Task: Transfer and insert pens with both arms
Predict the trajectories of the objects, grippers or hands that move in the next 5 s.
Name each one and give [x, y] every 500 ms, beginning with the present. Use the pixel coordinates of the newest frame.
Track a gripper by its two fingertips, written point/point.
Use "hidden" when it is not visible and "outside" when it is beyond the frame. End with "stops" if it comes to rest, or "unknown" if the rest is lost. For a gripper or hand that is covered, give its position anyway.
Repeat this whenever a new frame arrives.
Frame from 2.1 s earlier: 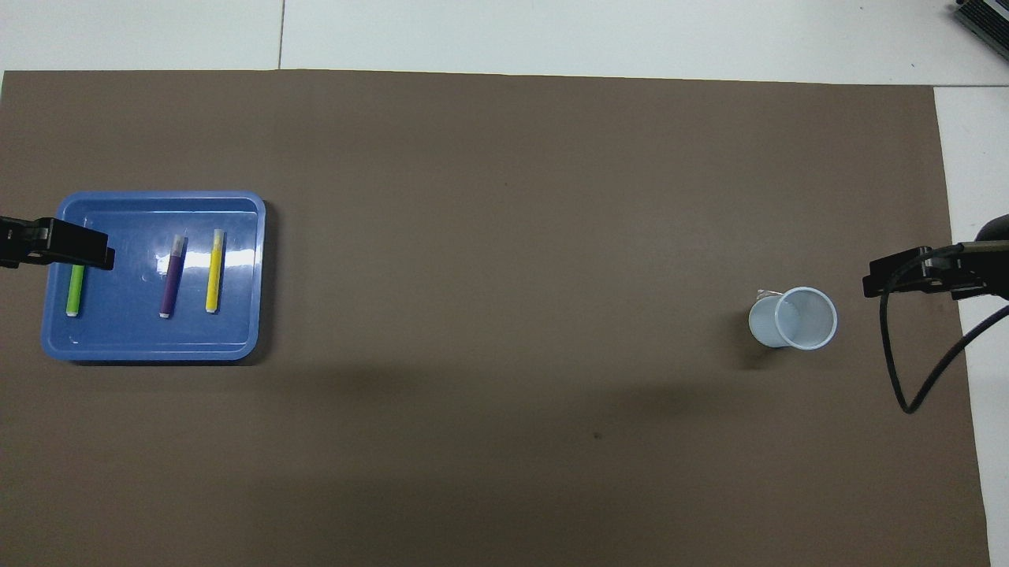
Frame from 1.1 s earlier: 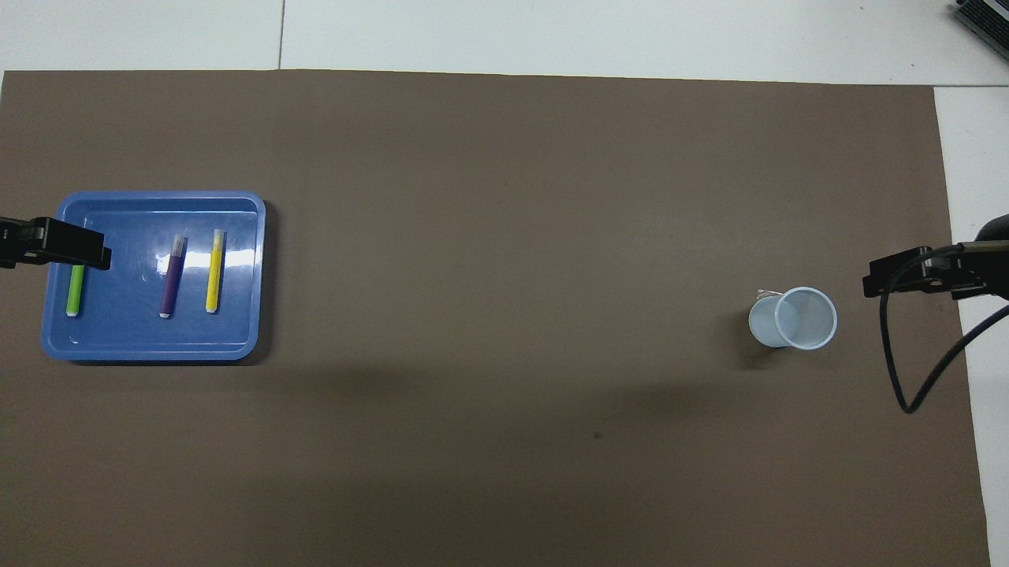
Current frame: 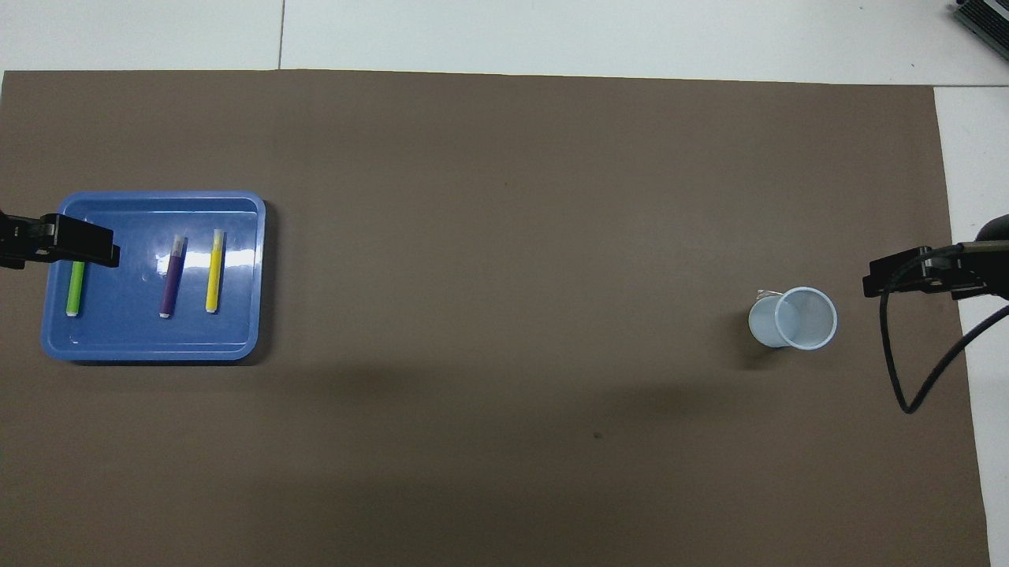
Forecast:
robot's left gripper: [108, 255]/[19, 258] [110, 253]/[21, 260] [135, 259]/[51, 265] [153, 272]/[73, 278] [173, 278]/[98, 284] [200, 274]/[132, 280] [216, 266]/[152, 271] [239, 262]/[181, 267] [237, 261]/[181, 265] [240, 260]/[190, 263] [226, 260]/[213, 260]
robot's right gripper: [953, 290]/[870, 287] [953, 290]/[870, 287] [953, 290]/[870, 287] [953, 290]/[870, 287] [953, 290]/[870, 287] [953, 290]/[870, 287] [953, 290]/[870, 287] [953, 290]/[870, 287] [938, 289]/[855, 289] [892, 288]/[812, 293] [846, 285]/[773, 275]

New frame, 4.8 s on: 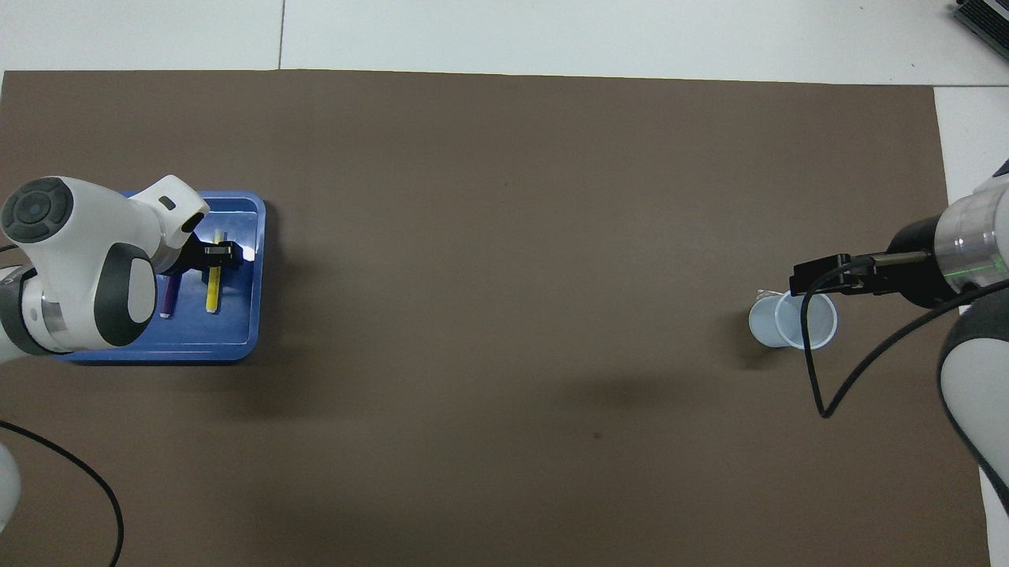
yellow pen: [214, 271] [219, 271] [209, 274] [229, 276] [268, 276] [311, 288] [341, 312] [343, 318] [352, 323] stops
robot's left gripper: [235, 260]/[200, 263] [224, 260]/[214, 260] [213, 261]/[203, 262] [218, 251]/[207, 255] [263, 262]/[255, 271] [310, 267]/[306, 279] [343, 304]/[340, 316] [345, 311]/[343, 325] stops
robot's right gripper: [874, 285]/[796, 287] [807, 292]/[741, 269] [734, 305]/[673, 270] [651, 303]/[601, 259] [603, 296]/[562, 239] [506, 324]/[459, 274] [430, 339]/[378, 299] [417, 329]/[366, 289] [389, 345]/[345, 316] [385, 340]/[350, 316] [381, 332]/[358, 317]

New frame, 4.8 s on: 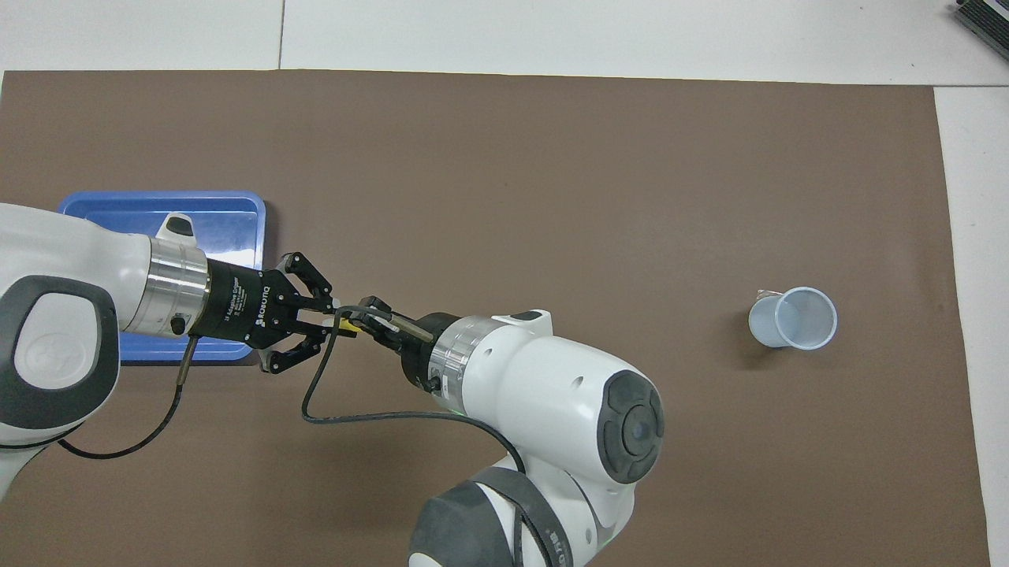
yellow pen: [350, 324] [350, 324] [350, 326] [363, 332] [441, 348] [582, 369] [683, 381] hidden hidden hidden [790, 310]
robot's left gripper: [352, 316]/[350, 329] [351, 316]/[349, 329] [352, 317]/[350, 330] [356, 301]/[347, 348] [351, 291]/[328, 360] [303, 323]/[252, 366] [219, 321]/[157, 336] [149, 305]/[83, 298] [131, 298]/[63, 287] [135, 298]/[71, 290] [154, 287]/[95, 278]
robot's right gripper: [384, 334]/[356, 315] [379, 331]/[359, 317] [374, 327]/[364, 319] [374, 328]/[364, 320] [439, 345]/[427, 341] [580, 361]/[567, 361] [763, 374]/[750, 380] [844, 319]/[833, 328] [827, 299]/[818, 307] [826, 298]/[815, 308] [817, 309]/[801, 323]

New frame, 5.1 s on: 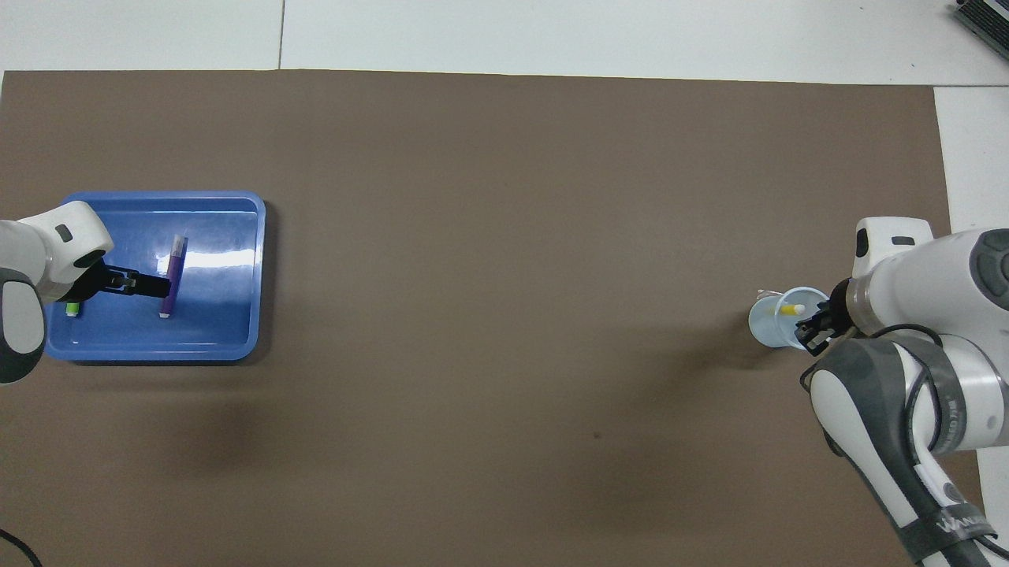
purple pen: [172, 277] [172, 277] [173, 277] [174, 277] [175, 278] [168, 280] [189, 281] [241, 276] [313, 277] [364, 302] [391, 331]
robot's left gripper: [162, 286]/[104, 277] [181, 282]/[126, 272] [193, 279]/[141, 270] [190, 273]/[159, 267] [182, 269]/[172, 267] [178, 273]/[168, 272] [188, 266]/[178, 269] [242, 263]/[235, 273] [315, 266]/[313, 278] [368, 295]/[366, 307] [397, 322]/[394, 335]
robot's right gripper: [822, 309]/[802, 327] [833, 318]/[808, 341] [807, 331]/[783, 351] [726, 341]/[691, 348] [659, 341]/[620, 334] [641, 335]/[594, 310] [615, 335]/[574, 301] [591, 338]/[551, 302] [551, 347]/[510, 307] [499, 358]/[454, 321] [448, 343]/[404, 311]

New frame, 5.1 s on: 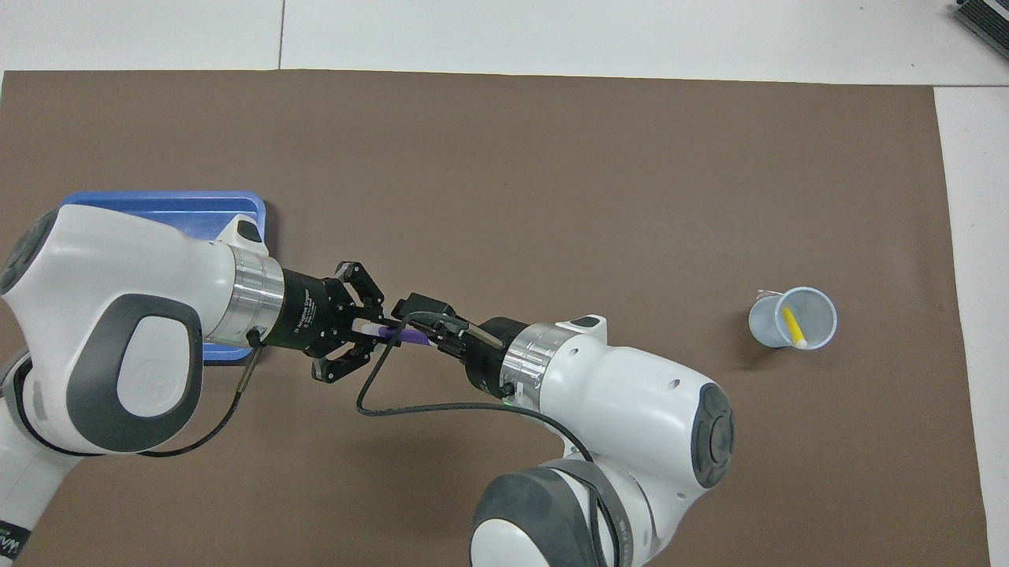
purple pen: [394, 334] [397, 342] [397, 342] [395, 341] [393, 340] [403, 345] [440, 363] [521, 374] [601, 376] hidden hidden
robot's left gripper: [397, 324]/[394, 337] [397, 334]/[394, 347] [397, 334]/[395, 347] [396, 332]/[393, 345] [394, 332]/[392, 345] [397, 333]/[394, 349] [406, 310]/[391, 371] [344, 315]/[315, 360] [214, 330]/[172, 348] [140, 331]/[93, 332] [122, 307]/[78, 307]
robot's right gripper: [443, 342]/[400, 310] [431, 336]/[396, 309] [423, 341]/[392, 319] [416, 337]/[400, 325] [412, 335]/[404, 329] [413, 338]/[403, 332] [427, 361]/[417, 355] [504, 368]/[492, 367] [655, 357]/[644, 363] [786, 300]/[779, 311] [795, 296]/[789, 306]

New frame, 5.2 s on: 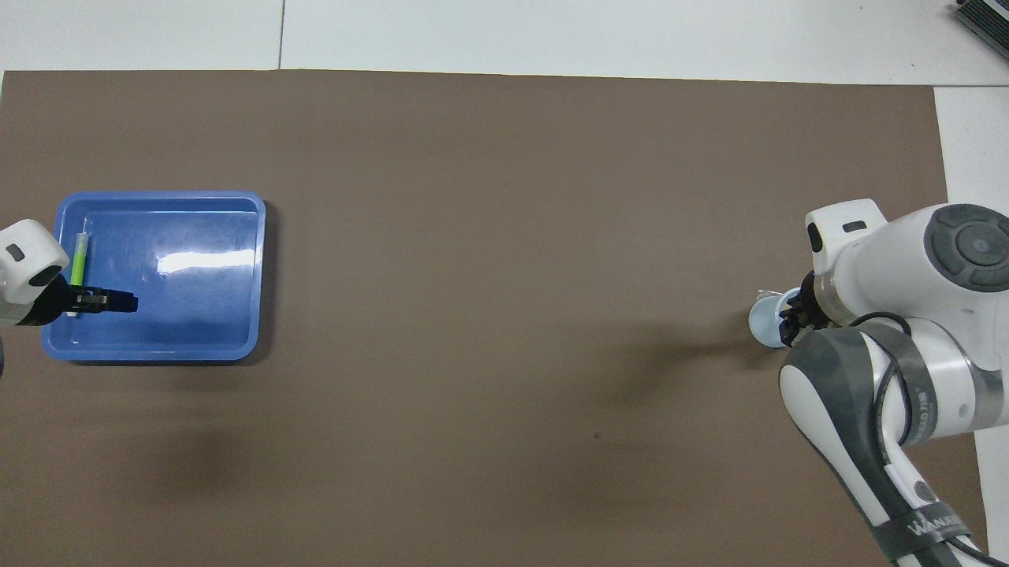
green pen: [77, 274] [77, 274] [77, 274] [77, 274] [77, 274] [77, 274] [81, 273] [89, 273] [96, 272] [104, 269] [117, 269]
robot's left gripper: [128, 303]/[86, 301] [117, 299]/[74, 292] [102, 288]/[60, 278] [105, 284]/[59, 274] [107, 282]/[63, 273] [109, 282]/[63, 273] [113, 283]/[67, 276] [128, 276]/[79, 275] [122, 274]/[87, 273] [106, 271]/[95, 270] [127, 261]/[116, 263]
robot's right gripper: [793, 305]/[787, 315] [790, 315]/[784, 325] [787, 314]/[780, 325] [801, 310]/[780, 341] [812, 309]/[789, 342] [713, 328]/[687, 346] [579, 337]/[547, 333] [508, 337]/[473, 319] [457, 332]/[427, 308] [436, 338]/[403, 313] [424, 343]/[389, 317]

